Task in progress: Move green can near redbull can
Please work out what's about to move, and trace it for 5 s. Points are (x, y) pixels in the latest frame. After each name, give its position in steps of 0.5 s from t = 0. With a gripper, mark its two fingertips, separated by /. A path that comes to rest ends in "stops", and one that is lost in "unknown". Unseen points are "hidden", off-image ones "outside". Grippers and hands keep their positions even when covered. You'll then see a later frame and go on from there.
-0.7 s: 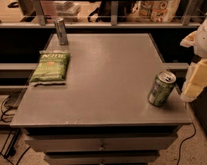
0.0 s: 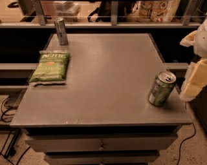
green soda can: (162, 89) (162, 89) (162, 89) (160, 87) (157, 82) (150, 72) (137, 47) (137, 43) (131, 37) (121, 32) (106, 29)
robot gripper with yellow fingers: (184, 98)/(181, 43) (176, 101)/(174, 52) (167, 104)/(167, 61) (159, 102)/(160, 67) (152, 92)/(154, 65) (145, 78)/(147, 58) (132, 53)/(134, 33) (132, 49)/(134, 29) (126, 43)/(129, 24) (116, 37)/(119, 19) (101, 34)/(104, 18)

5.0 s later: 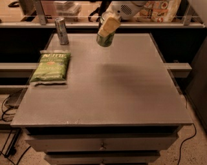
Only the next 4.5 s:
green soda can: (106, 29) (96, 30) (91, 33) (88, 35) (84, 35) (79, 37) (76, 38) (75, 39) stops
robot gripper with yellow fingers: (101, 34)/(104, 18) (91, 35)/(95, 19) (86, 37)/(90, 22) (82, 39)/(87, 25) (78, 39)/(83, 26) (72, 40)/(79, 28) (69, 41)/(76, 29) (67, 41)/(74, 29) (66, 41)/(74, 29) (62, 42)/(74, 28)

